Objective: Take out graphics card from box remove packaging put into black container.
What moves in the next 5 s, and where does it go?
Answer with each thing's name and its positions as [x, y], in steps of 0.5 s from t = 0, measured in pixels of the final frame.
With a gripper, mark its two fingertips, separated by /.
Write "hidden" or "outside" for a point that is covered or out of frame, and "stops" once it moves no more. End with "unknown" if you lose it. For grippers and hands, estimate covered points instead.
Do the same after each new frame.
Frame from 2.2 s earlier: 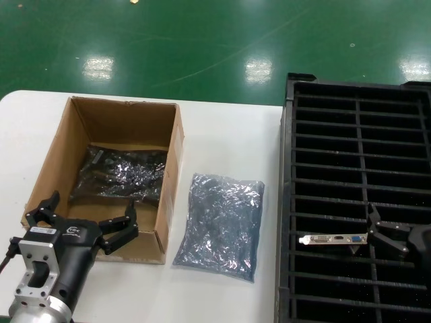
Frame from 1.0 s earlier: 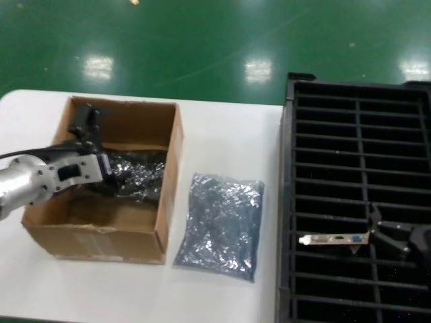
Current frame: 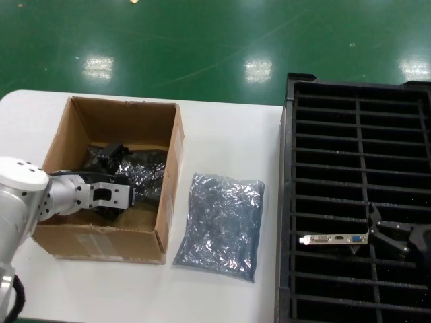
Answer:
graphics card: [120, 176] [120, 171] [120, 167] [121, 161] [118, 139] [118, 125] [123, 124] [138, 138] [159, 160] stops
translucent antistatic bag: [121, 176] [123, 172] [124, 168] [125, 161] [126, 136] [131, 123] [140, 124] [155, 138] [172, 158] stops
robot's left gripper: [129, 155]/[126, 203] [127, 155]/[125, 191] [127, 157]/[126, 172] [131, 156]/[131, 160] [122, 134]/[122, 137] [103, 82]/[104, 86] [115, 86]/[115, 90] [142, 133]/[142, 137] [157, 146]/[157, 150] stops
robot's right gripper: [375, 205]/outside [375, 205]/outside [375, 205]/outside [375, 205]/outside [375, 205]/outside [375, 205]/outside [375, 205]/outside [375, 205]/outside [375, 205]/outside [345, 186]/[419, 171] [264, 152]/[331, 120]

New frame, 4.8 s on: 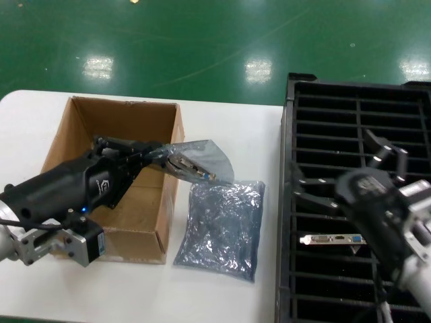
graphics card: [160, 161] [160, 161] [160, 161] [160, 161] [160, 161] [160, 161] [158, 162] [156, 162] [154, 161] [152, 160] [154, 163]
translucent antistatic bag: [171, 160] [171, 160] [171, 160] [171, 160] [171, 160] [170, 160] [168, 161] [164, 161] [160, 161] [156, 160] [161, 163]
robot's right gripper: [294, 160]/[365, 134] [243, 158]/[302, 121] [227, 179]/[264, 147] [215, 179]/[233, 159] [213, 168]/[216, 163] [203, 167]/[205, 164] [189, 173]/[192, 167] [183, 176]/[191, 162] [178, 167]/[183, 158] [183, 167]/[186, 163] [181, 177]/[189, 165]

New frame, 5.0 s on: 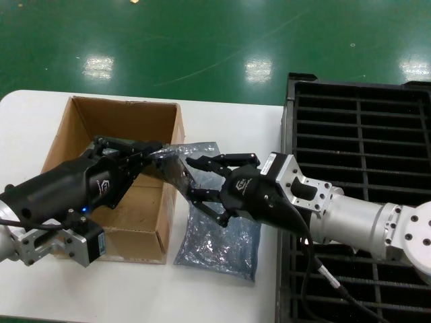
graphics card: [154, 163] [151, 161] [148, 157] [162, 159] [180, 162] [194, 167] [175, 168] [171, 163] [192, 158] [206, 161] [240, 164]
translucent antistatic bag: [161, 163] [157, 161] [153, 156] [164, 157] [174, 159] [187, 164] [175, 167] [173, 161] [185, 156] [192, 157] [195, 159]
robot's right gripper: [181, 177]/[189, 165] [174, 170]/[185, 156] [179, 162]/[185, 154] [191, 170]/[196, 162] [204, 166]/[209, 158] [215, 166]/[220, 158] [191, 182]/[196, 173] [176, 173]/[180, 164] [193, 158]/[198, 148] [203, 161]/[209, 152] [232, 153]/[238, 143]

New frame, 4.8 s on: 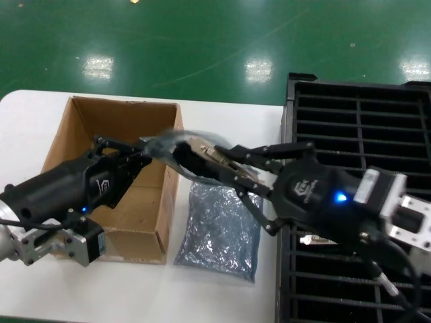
graphics card: [215, 164] [277, 164] [339, 164] [340, 197] [335, 235] [342, 262] [341, 261] [342, 258] [345, 254] [345, 251] [347, 249]
robot's right gripper: [217, 159]/[222, 150] [258, 145]/[265, 134] [356, 151]/[363, 141] [354, 194]/[359, 184] [324, 229]/[326, 218] [346, 255]/[347, 244] [335, 258]/[336, 248] [336, 250]/[336, 240] [340, 247]/[341, 237] [339, 245]/[340, 236] [343, 237]/[344, 228]

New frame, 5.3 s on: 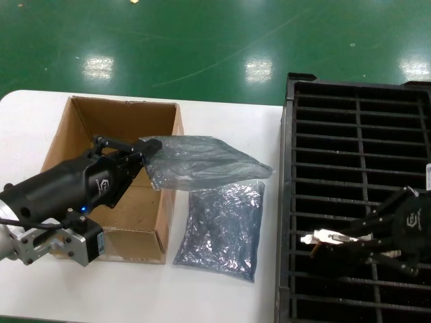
graphics card: [348, 250] [335, 264] [340, 264] stops
translucent antistatic bag: [200, 163] [200, 163] [200, 163] [200, 163] [231, 164] [281, 167] [211, 205] [220, 209] [229, 215] [238, 220] [239, 221]
translucent antistatic bag: [222, 227] [222, 227] [222, 227] [222, 227] [222, 227] [222, 227] [221, 227] [212, 223] [206, 225] stops
open cardboard box: [110, 180] [110, 180] [110, 180] [110, 180] [110, 180] [110, 180] [110, 180] [106, 178] [81, 158] stops
robot's left gripper: [157, 146]/[157, 150] [157, 146]/[157, 150] [157, 146]/[157, 150] [157, 146]/[157, 150] [179, 148]/[179, 153] [243, 195]/[245, 200] [194, 227]/[195, 229] [194, 214]/[199, 220] [191, 177]/[208, 201] [135, 94]/[169, 141] [136, 96]/[187, 151]
robot's right gripper: [344, 242]/[345, 233] [344, 245]/[346, 232] [337, 216]/[345, 185] [354, 122]/[400, 94] [362, 117]/[429, 89] [361, 118]/outside [361, 118]/outside [361, 118]/outside [361, 118]/outside [359, 120]/[428, 91] [348, 131]/[417, 104]

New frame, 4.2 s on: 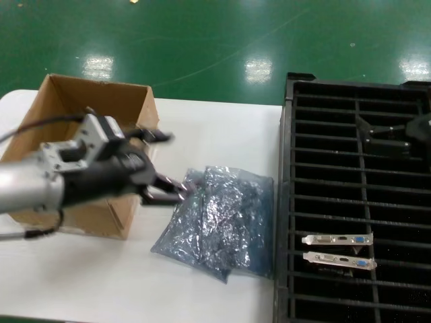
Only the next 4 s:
robot's left gripper: [174, 142]/[194, 173] [137, 95]/[178, 148] [135, 99]/[189, 151] [123, 113]/[185, 154] [101, 138]/[169, 166] [73, 176]/[143, 189] [61, 195]/[132, 202] stops
robot's right gripper: [361, 118]/outside [354, 124]/[423, 95] [346, 136]/[416, 110] [348, 150]/[419, 127] [357, 168]/[430, 152] [370, 192]/outside [376, 204]/outside stops

